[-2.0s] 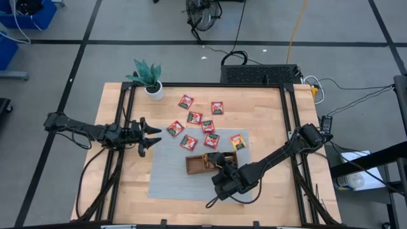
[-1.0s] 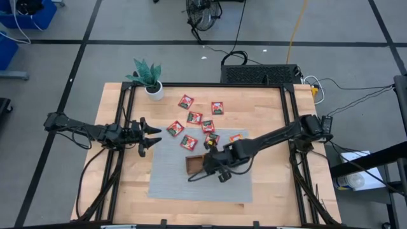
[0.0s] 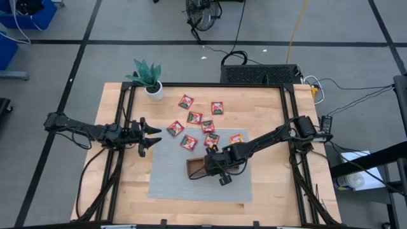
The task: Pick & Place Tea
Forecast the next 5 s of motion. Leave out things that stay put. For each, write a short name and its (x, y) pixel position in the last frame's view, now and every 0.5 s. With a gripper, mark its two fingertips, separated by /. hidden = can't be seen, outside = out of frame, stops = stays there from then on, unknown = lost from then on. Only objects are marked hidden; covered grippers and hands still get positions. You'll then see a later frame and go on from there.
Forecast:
yellow tea bag: (238, 142) (238, 142) (238, 142) (238, 142) (238, 142) (238, 142) (248, 138) (256, 134) hidden (254, 142) hidden
robot's right gripper: (213, 169)/(213, 169) (210, 159)/(210, 159) (211, 157)/(211, 157) (241, 138)/(242, 133) (244, 139)/(247, 133) (235, 142)/(237, 134) (248, 138)/(250, 131) (249, 131)/(253, 126) (248, 128)/(251, 123) (248, 147)/(250, 142) (249, 140)/(251, 135)

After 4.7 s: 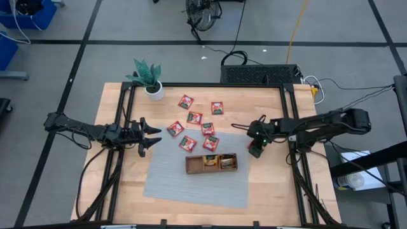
yellow tea bag: (254, 142) hidden hidden hidden (246, 135) (247, 136) (253, 148) (258, 156) hidden hidden hidden
robot's right gripper: (250, 147)/(253, 143) (249, 133)/(251, 129) (254, 133)/(255, 129) (260, 141)/(260, 141) (248, 142)/(248, 142) (241, 131)/(241, 131) (259, 139)/(259, 139) (259, 158)/(259, 158) (240, 174)/(239, 171) (256, 167)/(252, 156) (264, 160)/(258, 151)

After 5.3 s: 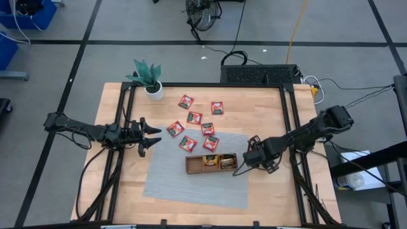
yellow tea bag: hidden (255, 158) (254, 159) (254, 160) (254, 160) (253, 160) (253, 161) (252, 160) (224, 167) (202, 172) (203, 167)
robot's right gripper: (261, 160)/(255, 151) (257, 161)/(256, 154) (256, 160)/(256, 160) (254, 162)/(253, 155) (255, 168)/(251, 156) (257, 165)/(255, 157) (256, 161)/(256, 160) (249, 154)/(249, 154) (220, 167)/(220, 167) (201, 166)/(201, 166) (207, 159)/(207, 159)

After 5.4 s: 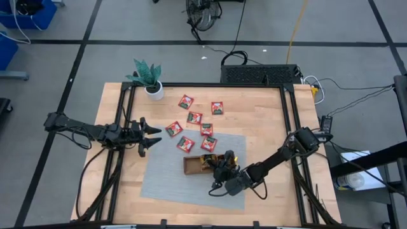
robot's right gripper: (208, 160)/(208, 159) (204, 165)/(205, 161) (205, 160)/(204, 155) (204, 157)/(203, 152) (205, 162)/(204, 158) (204, 159)/(204, 156) (205, 156)/(205, 153) (204, 158)/(204, 158) (205, 154)/(205, 154) (206, 158)/(205, 155) (203, 157)/(202, 152)

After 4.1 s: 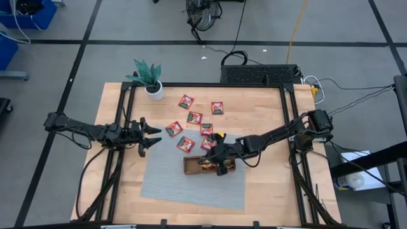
robot's right gripper: (205, 154)/(205, 154) (205, 158)/(204, 154) (204, 156)/(203, 151) (205, 161)/(204, 158) (205, 157)/(205, 157) (206, 156)/(206, 156) (214, 158)/(214, 158) (214, 159)/(214, 159) (214, 156)/(214, 156) (211, 156)/(211, 154) (219, 158)/(219, 155)

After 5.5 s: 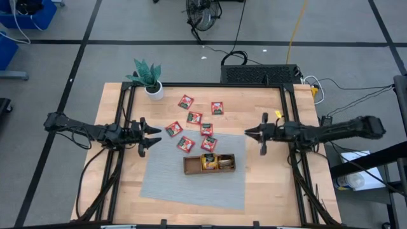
red tea bag: (186, 102) (186, 102) (186, 102) (186, 102) (186, 102) (186, 102) (186, 102) (186, 102) (186, 102) (187, 113) (190, 141)
robot's left gripper: (162, 131)/(163, 138) (162, 131)/(163, 138) (161, 128)/(161, 136) (159, 120)/(160, 126) (161, 109)/(165, 113) (176, 96)/(184, 101) (182, 102)/(190, 105) (179, 103)/(187, 108) (181, 106)/(184, 108) (180, 107)/(180, 107) (187, 137)/(187, 137)
robot's right gripper: (244, 131)/(244, 130) (250, 126)/(250, 125) (252, 118)/(252, 118) stops

